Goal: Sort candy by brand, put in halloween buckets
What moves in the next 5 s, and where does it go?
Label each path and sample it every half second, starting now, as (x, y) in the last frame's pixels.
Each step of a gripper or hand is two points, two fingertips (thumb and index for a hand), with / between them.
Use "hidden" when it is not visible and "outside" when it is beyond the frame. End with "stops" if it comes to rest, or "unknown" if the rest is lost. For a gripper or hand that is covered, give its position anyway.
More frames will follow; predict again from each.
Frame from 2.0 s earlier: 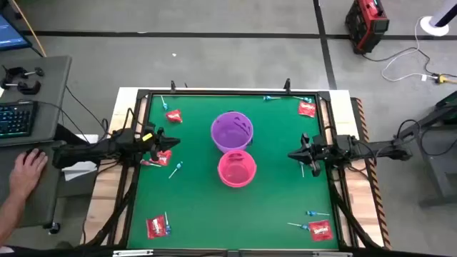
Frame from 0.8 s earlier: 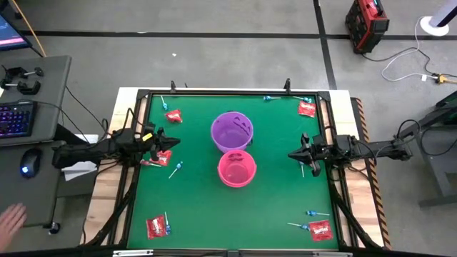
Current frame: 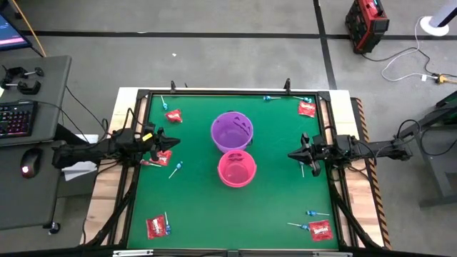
blue lollipop: (176, 168) (176, 168) (176, 168) (176, 168) (176, 169) (175, 169) (211, 158) (238, 161) (236, 180) stops
robot's left gripper: (180, 141)/(180, 142) (180, 141)/(180, 141) (183, 134)/(184, 135) (173, 156)/(179, 161) (176, 162)/(181, 169) (178, 166)/(180, 168) (213, 155)/(214, 156) (240, 157)/(242, 163) (219, 137)/(222, 147) (194, 129)/(199, 135) (189, 120)/(193, 127)
robot's right gripper: (289, 155)/(289, 155) (289, 155)/(289, 155) (289, 155)/(289, 155) (289, 155)/(289, 155) (289, 155)/(289, 155) (289, 155)/(289, 155) (289, 155)/(289, 155) (289, 155)/(289, 155) (288, 152)/(288, 152) (308, 117)/(308, 117) (276, 137)/(276, 137)

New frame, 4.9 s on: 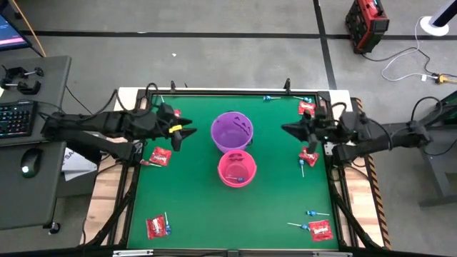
blue lollipop: (315, 213) (315, 213) (315, 213) (316, 215) hidden hidden hidden (233, 178) stops
robot's left gripper: (191, 121)/(196, 128) (186, 116)/(190, 124) (186, 116)/(190, 124) (185, 113)/(189, 121) (182, 106)/(187, 114) (185, 112)/(189, 121) (184, 136)/(186, 145) (165, 186)/(169, 195) (149, 208)/(156, 215) (152, 162)/(155, 172) (143, 154)/(143, 163)
robot's right gripper: (281, 127)/(281, 127) (310, 197)/(312, 190) (313, 219)/(315, 209) (314, 216)/(314, 210) (300, 195)/(300, 193) (240, 175)/(241, 170) (231, 174)/(232, 164) (252, 158)/(253, 145) (269, 158)/(273, 147) (260, 163)/(263, 154) (258, 163)/(262, 154)

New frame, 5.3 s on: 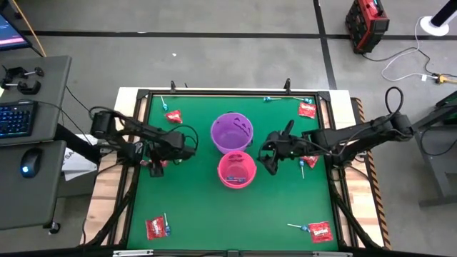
pink lollipop: (148, 164) (148, 164) (148, 165) (149, 167) hidden (230, 166) (233, 169) (236, 171) stops
blue lollipop: (302, 166) (302, 166) (302, 166) (302, 166) (302, 166) (302, 166) (302, 166) (302, 166) (302, 166) (297, 163) (291, 160)
robot's left gripper: (145, 156)/(146, 165) (144, 158)/(144, 168) (144, 163)/(144, 170) (146, 164)/(146, 166) (172, 169)/(173, 170) (232, 171)/(232, 172) (238, 165)/(239, 173) (209, 133)/(213, 140) (203, 120)/(207, 126) (202, 107)/(206, 113) (203, 105)/(206, 111)
robot's right gripper: (256, 158)/(260, 149) (256, 157)/(260, 148) (256, 158)/(260, 149) (257, 159)/(261, 149) (256, 158)/(260, 149) (256, 152)/(258, 142) (261, 152)/(264, 141) (282, 160)/(287, 151) (298, 167)/(309, 165) (294, 164)/(305, 164) (299, 165)/(300, 165)

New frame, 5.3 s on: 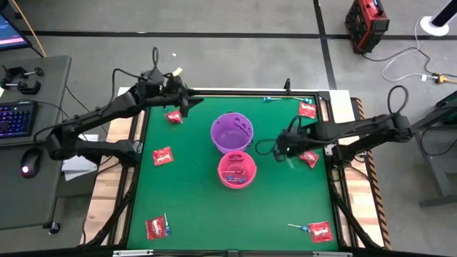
blue lollipop: (288, 158) (256, 162) (234, 168) stops
blue lollipop: (164, 105) (164, 105) (164, 105) (164, 105) (164, 105) (164, 105) hidden hidden hidden hidden (236, 167)
robot's left gripper: (200, 93)/(203, 98) (200, 87)/(203, 93) (201, 89)/(204, 95) (195, 91)/(200, 96) (169, 96)/(178, 97) (162, 107)/(170, 105) (164, 105)/(166, 104) (169, 103)/(169, 103) (197, 97)/(197, 97) (225, 154)/(225, 154) (235, 166)/(235, 169)
robot's right gripper: (283, 152)/(283, 152) (238, 158)/(238, 158) (234, 165)/(237, 156) (268, 165)/(274, 155) (262, 161)/(269, 154) (263, 162)/(269, 154) (263, 160)/(269, 152) (263, 162)/(269, 153) (267, 148)/(274, 140) (273, 138)/(279, 130) (273, 140)/(279, 131)

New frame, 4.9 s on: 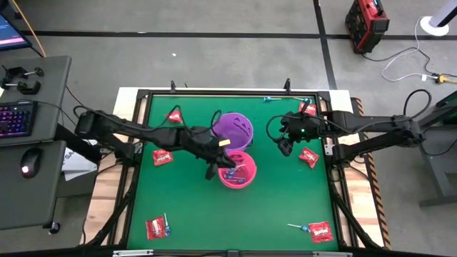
blue lollipop: (301, 228) (301, 228) (301, 228) hidden hidden (268, 193) hidden hidden hidden (238, 172) (238, 172)
robot's left gripper: (235, 167)/(235, 168) (229, 150)/(229, 159) (197, 123)/(198, 132) (191, 124)/(192, 133) (190, 119)/(189, 129) (186, 111)/(187, 121) (187, 120)/(187, 128) (176, 169)/(178, 177) (166, 211)/(157, 218) (175, 227)/(166, 233) (175, 227)/(166, 233)
robot's right gripper: (273, 140)/(279, 131) (275, 159)/(277, 149) (301, 231)/(302, 220) (304, 237)/(306, 225) (302, 225)/(302, 223) (256, 190)/(257, 187) (234, 174)/(236, 164) (267, 165)/(271, 153) stops

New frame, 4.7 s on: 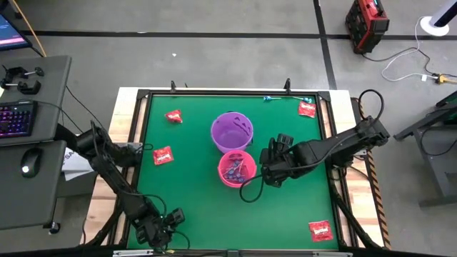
hand on the right: outside outside outside outside outside outside (276, 251)/(284, 248) (273, 246)/(283, 244) (269, 238)/(282, 236) (272, 239)/(285, 236) outside
robot's left gripper: (174, 230)/(164, 235) (174, 228)/(167, 232) (176, 220)/(175, 221) (226, 170)/(225, 173) (246, 159)/(246, 168) (220, 120)/(225, 130) (204, 87)/(210, 92) (199, 74)/(204, 76) (197, 74)/(202, 76) (198, 77)/(203, 79) (196, 74)/(200, 76)
robot's right gripper: (267, 165)/(271, 153) (267, 165)/(271, 153) (269, 164)/(272, 152) (279, 147)/(285, 135) (282, 139)/(289, 128) (275, 141)/(281, 132) (268, 97)/(276, 96) (263, 92)/(269, 95) (267, 100)/(272, 102) (271, 100)/(273, 101) (276, 102)/(277, 101)

